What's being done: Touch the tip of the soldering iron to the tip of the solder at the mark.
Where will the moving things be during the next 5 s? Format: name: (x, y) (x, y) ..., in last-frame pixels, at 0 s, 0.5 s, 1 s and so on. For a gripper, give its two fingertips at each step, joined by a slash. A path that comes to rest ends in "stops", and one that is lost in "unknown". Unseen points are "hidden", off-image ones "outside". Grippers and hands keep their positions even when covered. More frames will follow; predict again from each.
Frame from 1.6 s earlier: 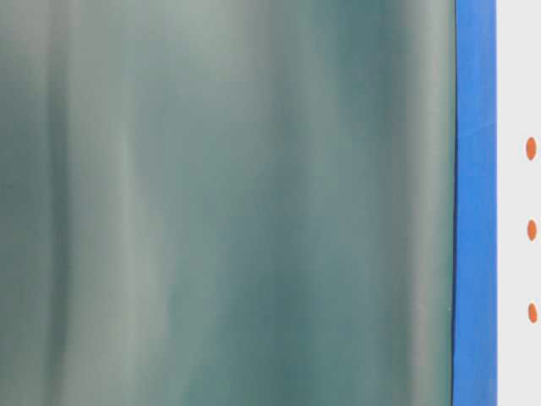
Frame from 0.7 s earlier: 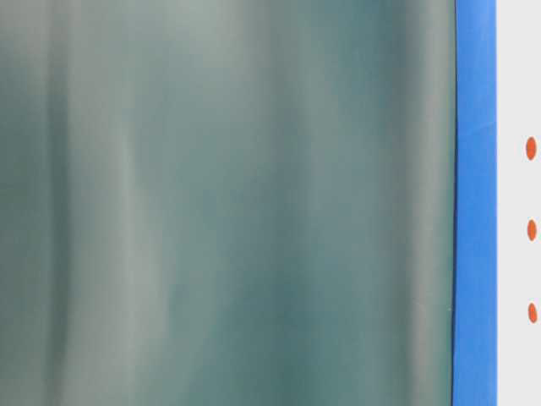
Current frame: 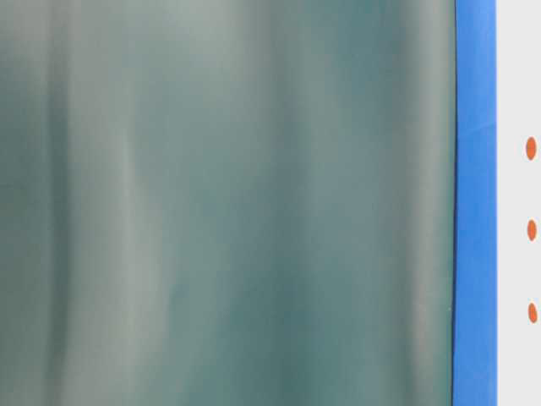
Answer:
red-handled soldering iron: hidden hidden hidden hidden hidden (510, 61) (438, 68) (418, 80) (411, 86) stops
yellow solder wire: hidden hidden hidden hidden hidden hidden (473, 365) (454, 368) (481, 371) (517, 363) (531, 361)
right gripper: outside outside outside outside outside outside (445, 22)/(456, 8) (426, 50)/(436, 35) (420, 66)/(431, 51) stops

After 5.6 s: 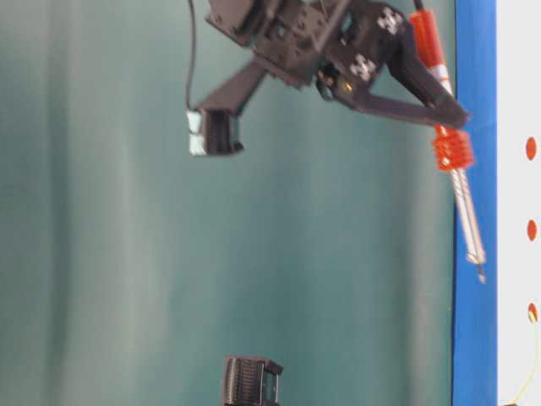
red-handled soldering iron: (451, 131) (482, 161) (495, 161) (495, 161) (495, 161) (495, 161) (495, 161) (495, 161) (467, 138) (430, 109) (413, 94)
yellow solder wire: (535, 362) (536, 362) (538, 363) (538, 363) (538, 363) (538, 363) (538, 363) (479, 368) (454, 374) (442, 380) (443, 382)
right gripper: (461, 129)/(471, 115) (496, 160)/(506, 143) (510, 159)/(519, 142) (511, 158)/(520, 141) (511, 158)/(520, 141) (511, 158)/(520, 140) (511, 157)/(520, 140) (511, 157)/(520, 140) (481, 131)/(491, 114) (443, 98)/(453, 81) (425, 80)/(435, 64)

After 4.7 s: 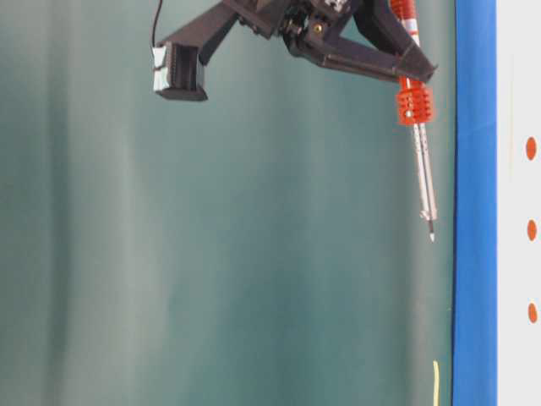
red-handled soldering iron: (414, 96) (413, 94) (413, 94) (425, 90) (439, 90) (476, 91) (492, 92) (502, 93) stops
yellow solder wire: (436, 383) (456, 365) (489, 323) (530, 306) (529, 300) stops
left gripper: outside outside (487, 336)/(498, 350) (521, 326)/(533, 341) (520, 320)/(532, 335) (520, 316)/(532, 332) (520, 317)/(532, 332) (520, 318)/(533, 333) stops
right gripper: (426, 83)/(437, 67) (425, 80)/(435, 64) (425, 80)/(435, 64) (436, 75)/(446, 58) (450, 76)/(459, 59) (488, 79)/(497, 62) (505, 78)/(514, 60) (515, 77)/(524, 59) stops

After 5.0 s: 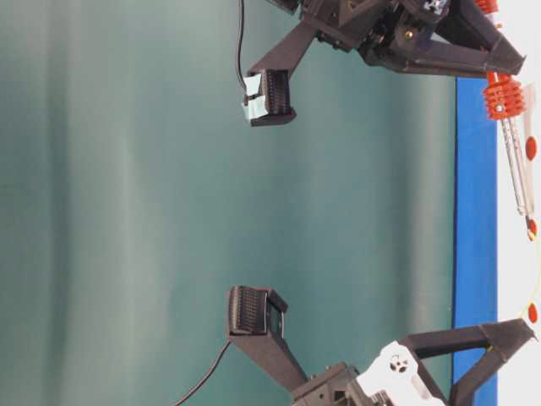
red-handled soldering iron: (504, 92) (504, 92) (505, 91) (505, 91) (497, 88) (475, 74) (451, 58) (431, 45) (431, 45) (444, 44) (452, 44)
yellow solder wire: (532, 299) (532, 299) (532, 299) (491, 305) (455, 323) (448, 312) (448, 293) (461, 276) (488, 273) stops
left gripper: (522, 321)/(535, 336) (522, 321)/(535, 336) (522, 321)/(535, 336) (474, 343)/(485, 357) (437, 370)/(449, 385) (442, 339)/(453, 354) (455, 294)/(466, 307) (483, 247)/(495, 259) (521, 226)/(533, 240) stops

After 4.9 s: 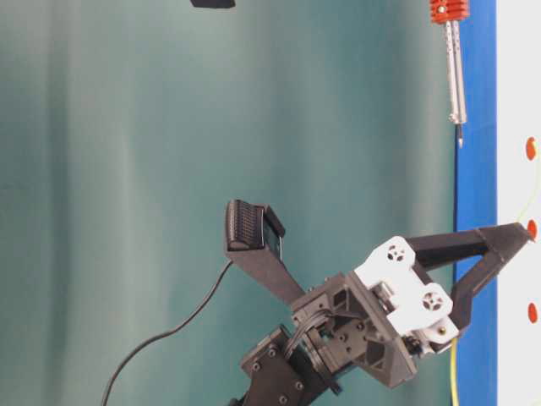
red-handled soldering iron: (452, 44) (453, 44) (488, 50) (511, 51) (513, 48) (513, 49) (512, 51) stops
yellow solder wire: (487, 271) (483, 272) (484, 273) (485, 274) (487, 274) (489, 273) (488, 273) (488, 272) (487, 272) (480, 274) (383, 291)
left gripper: (520, 224)/(533, 238) (515, 224)/(528, 237) (517, 226)/(530, 239) (518, 227)/(531, 240) (520, 226)/(533, 240) (522, 226)/(535, 240) (521, 226)/(535, 240) (521, 225)/(534, 239) (520, 224)/(533, 239) (512, 227)/(524, 239) (376, 319)/(387, 330)

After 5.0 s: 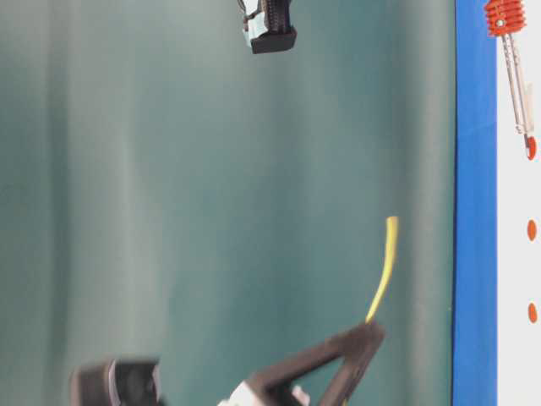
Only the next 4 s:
red-handled soldering iron: (510, 52) (448, 52) (401, 48) (359, 43) (429, 24) hidden hidden hidden hidden
yellow solder wire: (380, 292) (364, 318) (382, 342) (410, 365) hidden hidden hidden hidden hidden
left gripper: (373, 321)/(384, 332) (354, 369)/(368, 382) outside outside outside outside outside outside outside

